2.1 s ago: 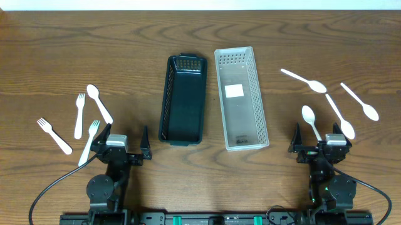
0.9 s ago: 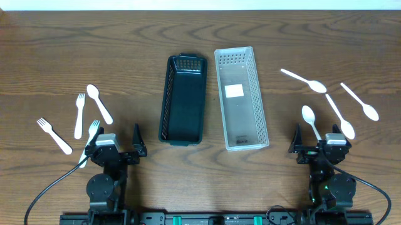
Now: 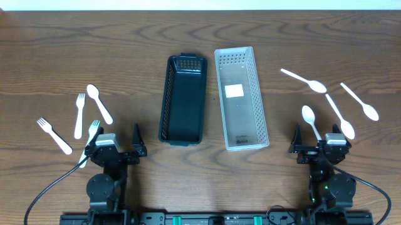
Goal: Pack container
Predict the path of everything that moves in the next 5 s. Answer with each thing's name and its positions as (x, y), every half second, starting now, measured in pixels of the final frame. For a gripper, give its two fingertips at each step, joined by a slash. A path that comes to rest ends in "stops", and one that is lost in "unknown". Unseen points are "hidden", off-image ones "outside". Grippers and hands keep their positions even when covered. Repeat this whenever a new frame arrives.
clear plastic basket: (241, 99) (241, 99) (241, 99) (241, 99) (239, 99) (236, 99) (234, 99) stops
robot's left gripper: (102, 128)/(136, 125) (103, 128)/(135, 125) (98, 112)/(132, 106) (104, 87)/(136, 81) (127, 101)/(134, 99) (144, 108)/(150, 108) (162, 113)/(168, 113) (153, 112)/(162, 113) (117, 106)/(146, 106) (101, 120)/(136, 114) (101, 120)/(136, 114)
robot's right gripper: (298, 124)/(333, 125) (295, 124)/(328, 125) (296, 98)/(331, 98) (295, 67)/(313, 66) (285, 85)/(285, 85) (266, 96)/(267, 96) (254, 103)/(255, 102) (257, 101)/(259, 101) (284, 87)/(312, 85) (310, 105)/(343, 107) (305, 122)/(334, 118)

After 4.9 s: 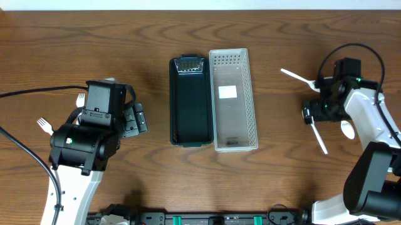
white plastic spoon: (314, 128) (314, 128) (314, 128) (313, 127) (285, 121) (251, 113) (224, 106) stops
robot's right gripper: (306, 119)/(336, 116) (304, 126)/(329, 122) (303, 130)/(319, 128) (312, 125)/(313, 125) (285, 70)/(285, 70) (236, 76)/(237, 76) (225, 97)/(235, 95) (270, 40)/(299, 24) (304, 60)/(328, 43) (305, 83)/(321, 67) (304, 88)/(318, 75)

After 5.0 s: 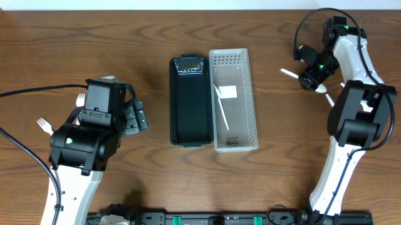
white plastic spoon: (305, 81) (305, 81) (305, 81) (302, 84) (296, 76) (280, 48) (249, 83) (233, 105) (231, 110) stops
robot's right gripper: (304, 88)/(318, 75) (301, 87)/(315, 74) (300, 92)/(312, 81) (300, 87)/(304, 83) (294, 85)/(294, 85) (276, 34)/(276, 34) (237, 82)/(237, 82) (226, 91)/(237, 89) (325, 48)/(357, 48) (359, 90)/(397, 101) (340, 113)/(376, 110)

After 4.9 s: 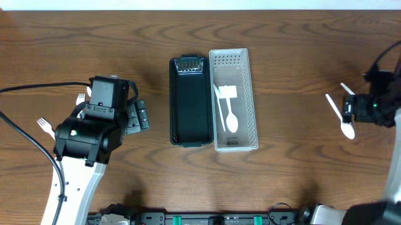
white plastic spoon: (340, 117) (340, 117) (340, 117) (340, 117) (339, 118) (329, 104) (290, 94) (234, 92) (229, 108) stops
robot's right gripper: (342, 114)/(380, 115) (330, 118)/(356, 112) (328, 123)/(351, 119) (333, 123)/(353, 122) (336, 120)/(342, 119) (332, 115)/(333, 115) (286, 49)/(287, 49) (233, 92)/(233, 92) (229, 85)/(241, 82) (348, 40)/(383, 30) (367, 73)/(391, 70)

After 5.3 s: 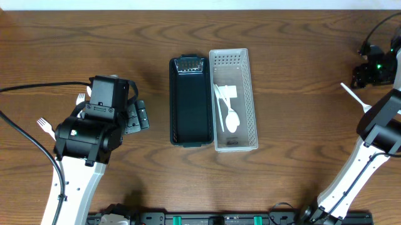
white plastic spoon: (360, 102) (358, 101) (355, 99) (352, 97) (301, 31) (231, 77) (227, 96) (226, 100) stops
robot's left gripper: (103, 117)/(138, 111) (103, 117)/(138, 111) (103, 117)/(138, 111) (103, 117)/(138, 111) (103, 117)/(138, 111) (103, 117)/(138, 111) (102, 118)/(138, 113) (76, 104)/(113, 93) (73, 103)/(101, 90) (92, 108)/(117, 95) (94, 105)/(118, 92)
robot's right gripper: (353, 87)/(374, 85) (351, 104)/(370, 103) (361, 104)/(364, 104) (350, 97)/(351, 97) (293, 30)/(294, 30) (228, 77)/(229, 77) (222, 91)/(234, 89) (248, 55)/(271, 54) (295, 48)/(321, 50) stops

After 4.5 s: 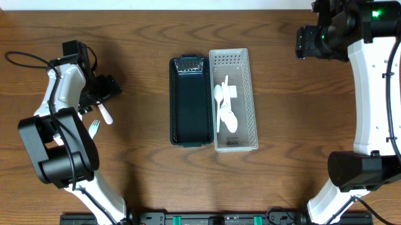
white wide-handled spoon: (100, 104) (100, 104) (100, 104) (100, 104) (100, 104) (101, 103) (101, 103) (116, 92) (147, 88) (186, 99) (200, 110)
robot's left gripper: (92, 108)/(116, 95) (94, 105)/(118, 92) (92, 104)/(116, 91) (91, 109)/(114, 97) (97, 104)/(108, 98) (99, 103)/(106, 99) (100, 102)/(103, 101) (108, 102)/(110, 101) (173, 76)/(176, 76) (187, 94)/(190, 95) (181, 96)/(194, 100)
robot's right gripper: (297, 49)/(323, 50) (297, 50)/(323, 51) (298, 53)/(325, 53) (299, 53)/(325, 54) (299, 55)/(325, 56) (299, 56)/(325, 56) (299, 56)/(325, 57) (299, 56)/(325, 56) (305, 55)/(332, 56) (310, 56)/(337, 57) (310, 56)/(337, 57)

